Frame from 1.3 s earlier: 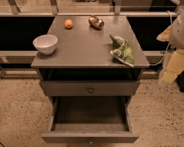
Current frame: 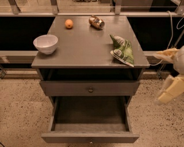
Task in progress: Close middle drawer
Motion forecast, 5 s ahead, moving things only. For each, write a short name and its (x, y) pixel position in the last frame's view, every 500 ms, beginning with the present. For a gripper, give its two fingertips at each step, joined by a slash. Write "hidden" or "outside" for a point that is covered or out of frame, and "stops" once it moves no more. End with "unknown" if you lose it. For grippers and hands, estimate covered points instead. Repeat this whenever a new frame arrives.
robot gripper: (153, 55)/(156, 103) (139, 63)/(141, 110) (123, 74)/(122, 117) (112, 83)/(108, 123) (110, 91)/(108, 129) (112, 100)/(112, 137) (112, 111)/(112, 140) (111, 131)/(111, 139) (111, 144)/(111, 146) (109, 144)/(109, 146) (107, 143)/(107, 145)

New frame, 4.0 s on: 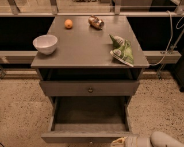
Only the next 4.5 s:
gray wooden drawer: (91, 120) (91, 120) (91, 120) (91, 119) (91, 115) (91, 109) (91, 103) (91, 101) (91, 100) (91, 99)
robot gripper: (111, 144)/(111, 146) (109, 144)/(109, 146) (107, 143)/(107, 145) (105, 142)/(105, 144) (104, 140)/(104, 141) (100, 131)/(100, 133) (96, 123)/(96, 124) (97, 119)/(97, 120) (99, 115)/(99, 117) (99, 113)/(99, 114)

